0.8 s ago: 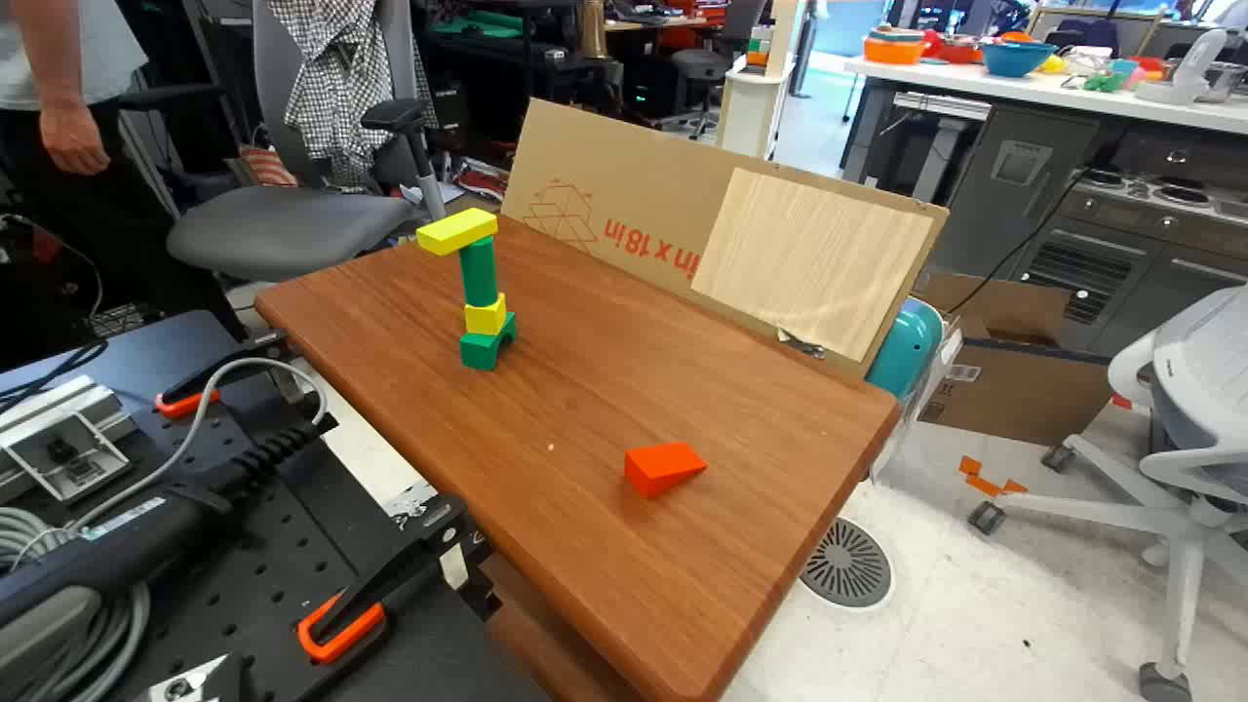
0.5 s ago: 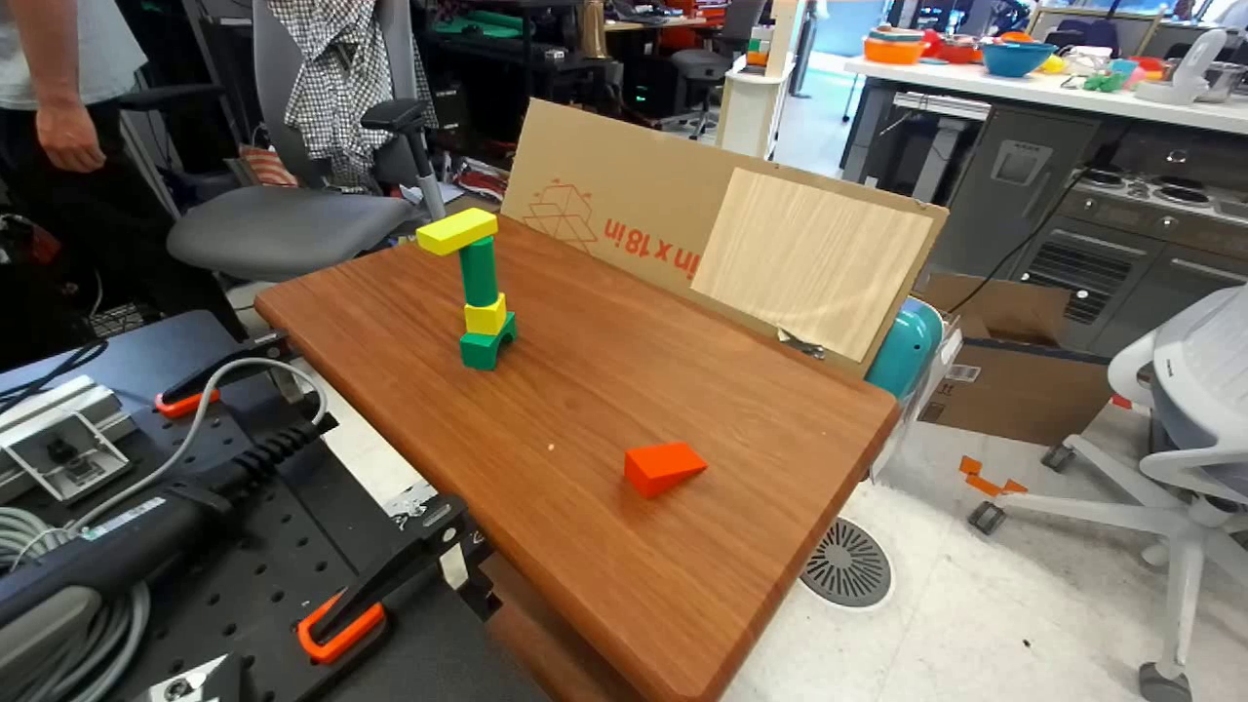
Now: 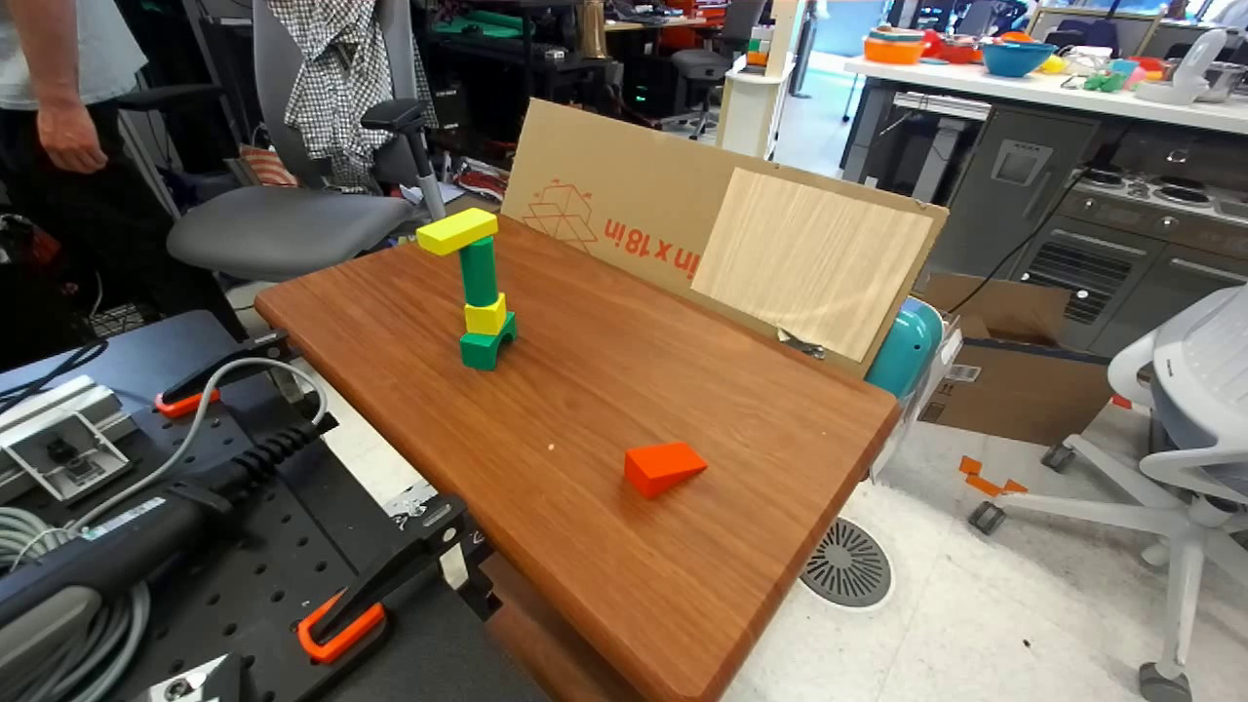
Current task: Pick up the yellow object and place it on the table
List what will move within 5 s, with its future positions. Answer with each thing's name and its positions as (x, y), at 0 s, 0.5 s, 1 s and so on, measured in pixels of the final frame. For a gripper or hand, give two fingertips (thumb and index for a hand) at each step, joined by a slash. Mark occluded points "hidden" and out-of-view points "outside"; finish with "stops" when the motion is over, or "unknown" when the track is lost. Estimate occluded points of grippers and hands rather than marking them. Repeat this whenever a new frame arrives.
human hand: (105, 160)/(92, 172) (79, 164)/(64, 176) (52, 169)/(37, 181) outside outside outside outside outside outside outside outside
gripper: outside outside (472, 47)/(399, 26) (471, 133)/(399, 98) (465, 187)/(398, 149) (465, 212)/(400, 174) (473, 213)/(408, 180) (487, 229)/(426, 199) (491, 239)/(432, 210) (482, 252)/(443, 232) (473, 253)/(453, 242)

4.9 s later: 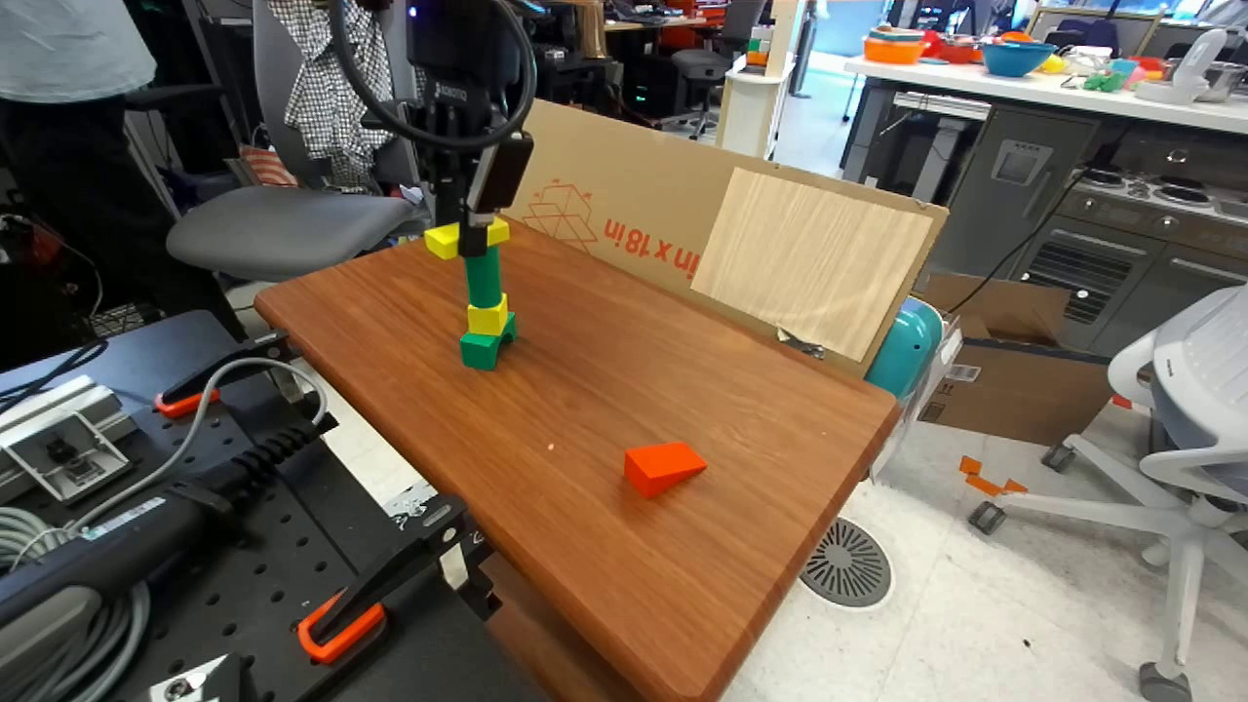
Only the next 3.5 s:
yellow rectangular block: (466, 236) (473, 229) (478, 218) (505, 290) (518, 370) (545, 413) (567, 418) (569, 417)
gripper: (473, 253)/(452, 242) (479, 247)/(458, 236) (484, 235)/(463, 224) (508, 307)/(488, 290) (514, 399)/(496, 374) (541, 443)/(524, 418) (570, 435)/(546, 405) (591, 403)/(537, 348)

